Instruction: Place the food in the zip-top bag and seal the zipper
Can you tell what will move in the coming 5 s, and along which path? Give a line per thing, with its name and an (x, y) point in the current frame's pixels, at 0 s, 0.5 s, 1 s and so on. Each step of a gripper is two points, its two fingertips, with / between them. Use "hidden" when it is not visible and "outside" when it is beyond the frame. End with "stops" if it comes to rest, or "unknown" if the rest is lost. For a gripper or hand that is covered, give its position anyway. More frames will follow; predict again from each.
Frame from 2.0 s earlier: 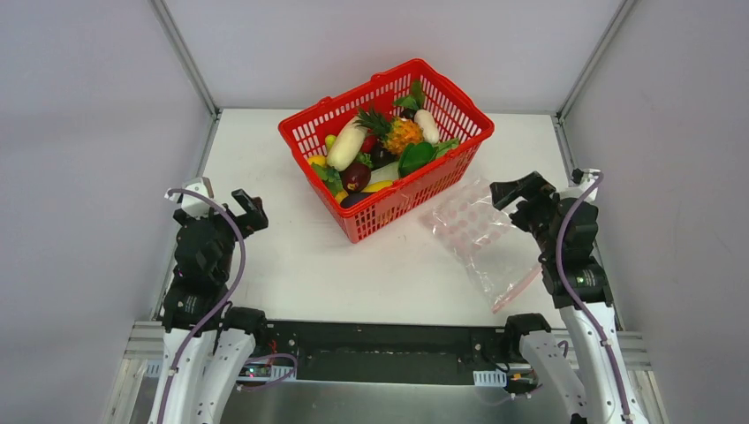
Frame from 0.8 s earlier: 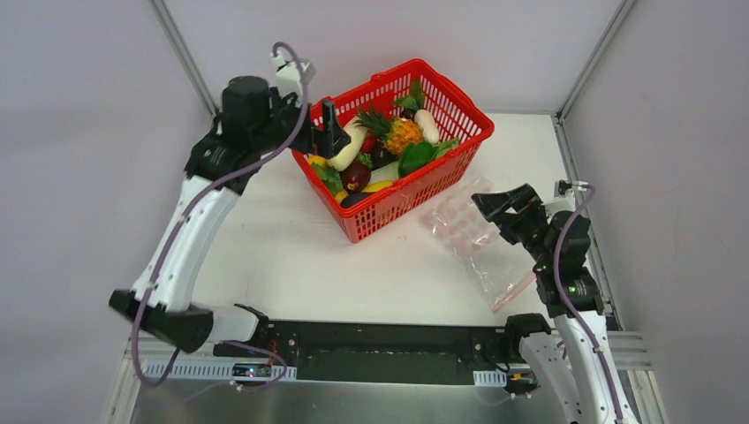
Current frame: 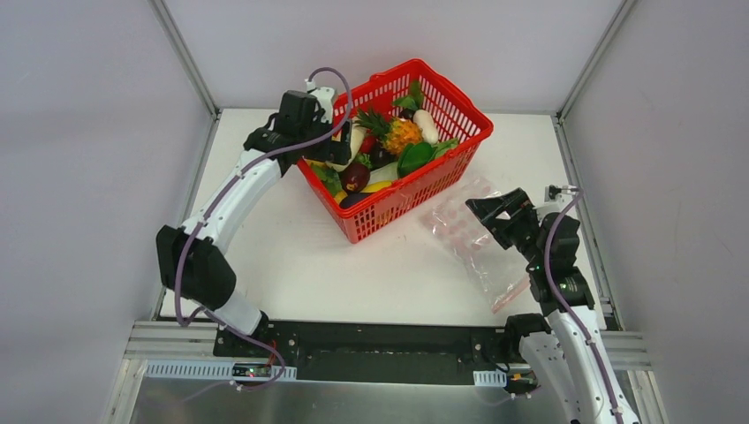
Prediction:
red plastic basket of produce: (385, 148) (373, 151) (355, 159) (333, 169) (309, 182) stops
clear zip-top bag with pink dots: (486, 241) (486, 241) (486, 241) (486, 241) (486, 241) (485, 241) (480, 236) (473, 228) stops
robot's left gripper: (311, 151)/(344, 157) (294, 151)/(328, 153) (312, 163)/(344, 168) (274, 200)/(307, 197) (266, 208)/(300, 203) (279, 200)/(312, 202) (286, 199)/(316, 206) (309, 208)/(336, 223) (343, 209)/(370, 234) (356, 204)/(384, 233) (354, 203)/(381, 232)
robot's right gripper: (469, 201)/(483, 218) (465, 202)/(479, 221) (465, 202)/(478, 220) (462, 203)/(476, 221) (497, 207)/(518, 232) (543, 229)/(555, 262) (523, 241)/(531, 266) (508, 238)/(512, 248) (499, 232)/(506, 245) (524, 236)/(533, 261) (519, 239)/(526, 262)

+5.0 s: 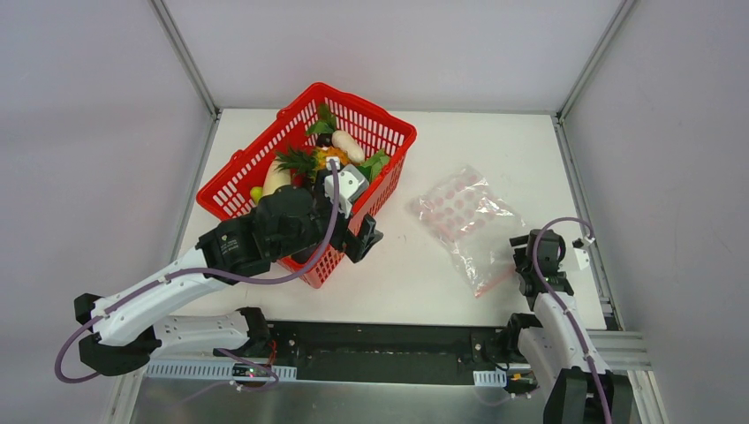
clear zip-top bag with pink dots: (473, 228) (468, 223) (460, 216) (454, 217) stops
robot's left gripper: (354, 203)/(381, 232) (351, 202)/(380, 230) (352, 202)/(381, 230) (358, 204)/(386, 233) (377, 214)/(402, 245) (420, 229)/(439, 264) (441, 235)/(460, 267) (443, 237)/(463, 266) (442, 243)/(461, 270) (449, 245)/(460, 258) (453, 252)/(453, 252)
robot's right gripper: (519, 239)/(526, 262) (516, 234)/(521, 255) (505, 228)/(510, 245) (496, 233)/(499, 242) (496, 236)/(497, 238) (491, 235)/(492, 237) (491, 233)/(492, 236) (489, 234)/(490, 236) (486, 232)/(487, 234) stops

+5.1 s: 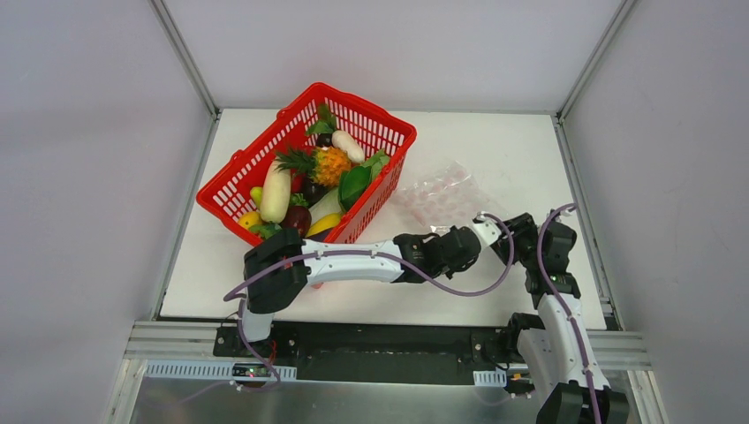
robot's left gripper: (455, 253)/(455, 253) (454, 236)/(454, 236) (450, 240)/(450, 240) (445, 236)/(445, 236) (444, 227)/(444, 227) (435, 234)/(435, 234) (435, 233)/(435, 233) (428, 232)/(436, 240) (445, 246)/(458, 264) (450, 247)/(455, 253) (446, 253)/(454, 262)
robot's right gripper: (482, 225)/(488, 237) (484, 214)/(495, 230) (486, 215)/(493, 221) (488, 214)/(493, 221) (489, 213)/(494, 220) (489, 206)/(493, 213) (487, 207)/(489, 211) (484, 213)/(484, 214) stops

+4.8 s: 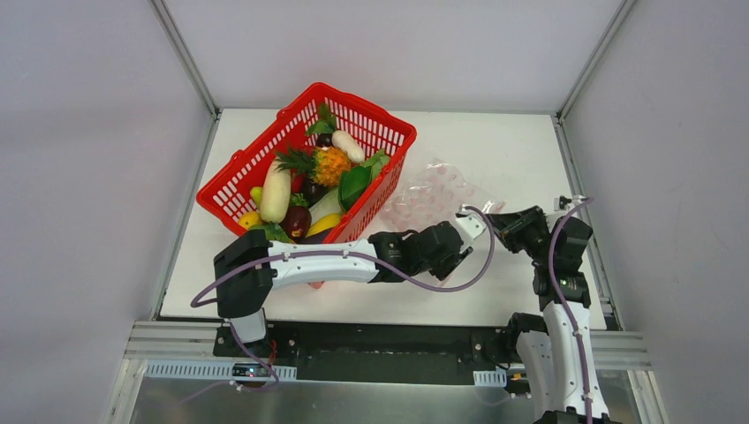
clear zip-top bag with pink dots: (440, 214) (438, 213) (442, 215) (448, 217) (454, 217) (458, 214) (462, 213) (457, 208) (456, 207) (454, 205) (460, 201)
robot's left gripper: (447, 252)/(454, 261) (448, 252)/(448, 252) (445, 248)/(445, 248) (448, 245)/(448, 245) (444, 246)/(444, 246) (430, 228)/(442, 244) (439, 225)/(453, 249) (448, 241)/(450, 244) (448, 242)/(449, 244) (449, 245)/(449, 245) (444, 241)/(444, 241)
robot's right gripper: (486, 215)/(486, 216) (485, 214)/(486, 216) (477, 213)/(482, 223) (475, 211)/(482, 217) (469, 223)/(469, 222) (472, 218)/(472, 218) (482, 213)/(482, 213) (482, 218)/(482, 218) stops

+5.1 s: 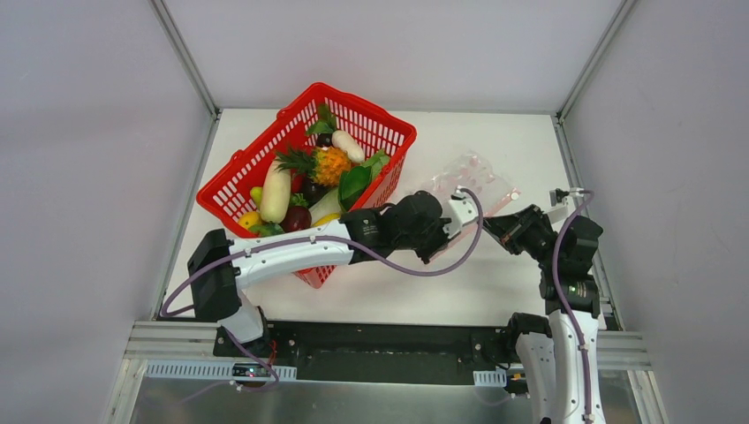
clear zip-top bag with pink dots: (461, 200) (463, 199) (467, 197) (470, 196) (472, 197) (473, 195) (469, 188) (463, 182) (459, 193) (468, 187) (464, 184)
robot's left gripper: (445, 242)/(447, 246) (456, 234)/(463, 249) (454, 238)/(454, 239) (451, 235)/(451, 235) (446, 226)/(448, 230) (446, 225)/(446, 225) (446, 215)/(446, 215) (455, 178)/(455, 178) (437, 212)/(437, 212) (441, 206)/(441, 206) (440, 196)/(440, 196)
robot's right gripper: (480, 219)/(480, 219) (481, 218)/(481, 218) (480, 219)/(480, 219) (480, 220)/(480, 220) (480, 218)/(480, 218) (479, 218)/(480, 219) (478, 210)/(484, 219) (492, 176)/(498, 188) (496, 171)/(510, 195) (487, 173)/(497, 196) (479, 154)/(489, 174)

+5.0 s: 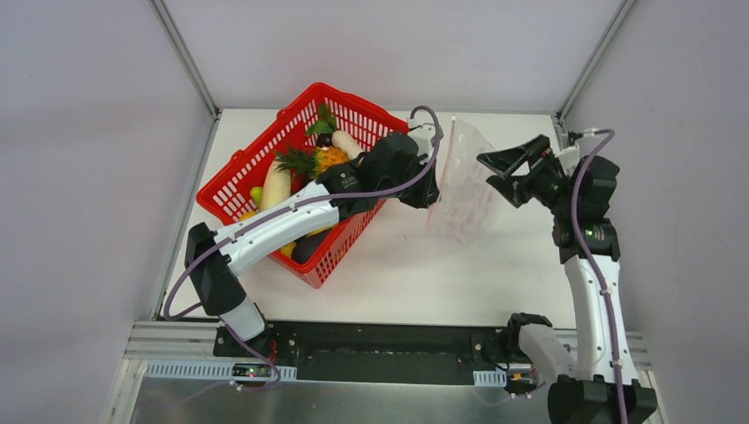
clear zip-top bag with pink dots: (465, 184) (460, 184) (459, 183) (458, 183) (471, 193) (473, 206) (469, 217) (469, 224) (462, 223) (470, 224) (475, 220)
robot's left gripper: (440, 196)/(440, 196) (439, 196)/(439, 196) (438, 195)/(438, 195) (427, 188)/(427, 188) (443, 186)/(443, 186) (420, 213)/(420, 213) (413, 211)/(419, 212) (422, 201)/(436, 204) (408, 202)/(411, 202) (411, 197)/(426, 201) (411, 189)/(434, 196)
robot's right gripper: (480, 157)/(488, 178) (444, 179)/(456, 184) (448, 181)/(454, 183) (460, 176)/(460, 176) (492, 183)/(492, 183) (466, 197)/(466, 197) (467, 199)/(467, 199) (454, 206)/(454, 206) (468, 200)/(468, 200) stops

